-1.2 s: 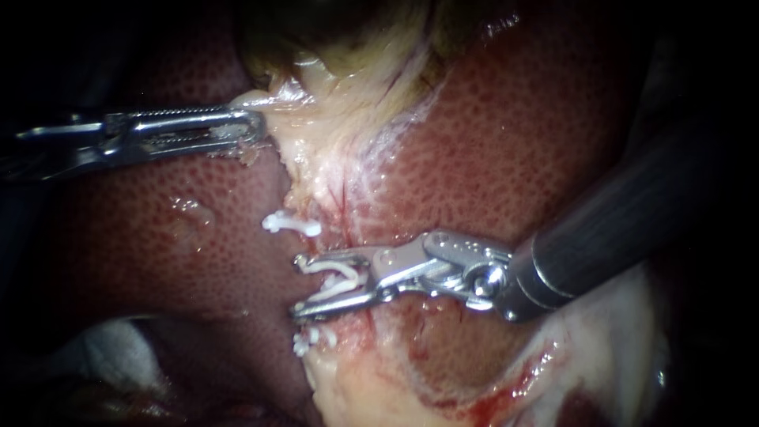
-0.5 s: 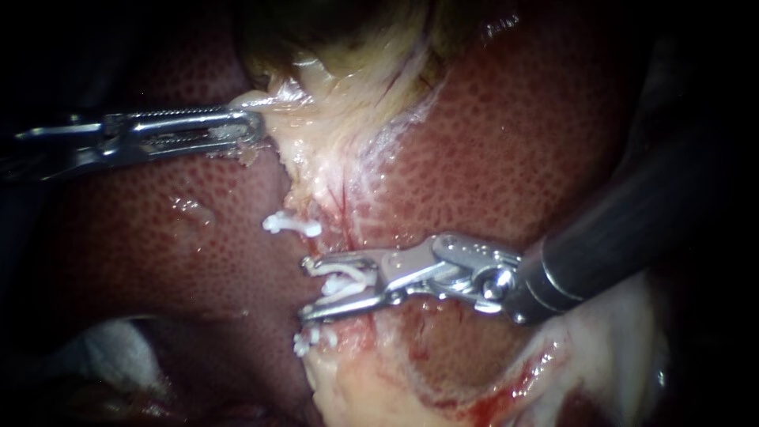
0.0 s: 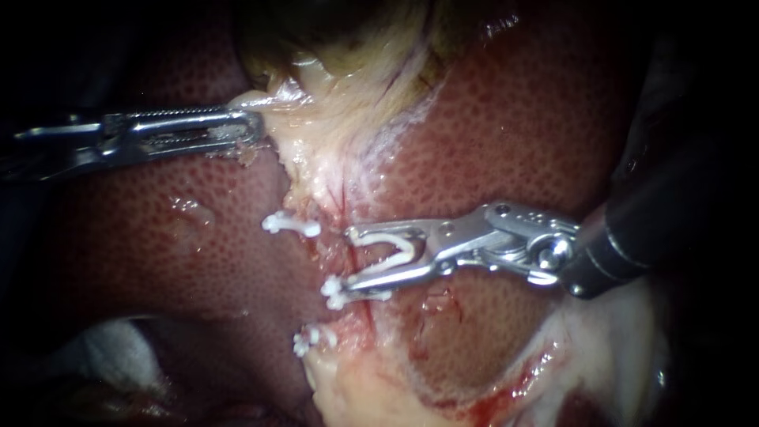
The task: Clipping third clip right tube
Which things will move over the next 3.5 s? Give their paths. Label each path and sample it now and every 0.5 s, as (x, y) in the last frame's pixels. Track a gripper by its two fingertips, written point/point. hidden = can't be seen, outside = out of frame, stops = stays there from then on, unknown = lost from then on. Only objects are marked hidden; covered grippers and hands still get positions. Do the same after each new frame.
white surgical clip: (384, 251) (406, 238) (371, 248) (353, 264) (345, 268) (337, 271) (332, 266) (331, 253)
right gripper: (347, 232)/(343, 287) (370, 217)/(366, 272) (344, 227)/(330, 280) (318, 243)/(311, 295) (307, 248)/(303, 299) (297, 252)/(295, 302) (290, 255)/(290, 292) (288, 254)/(288, 268)

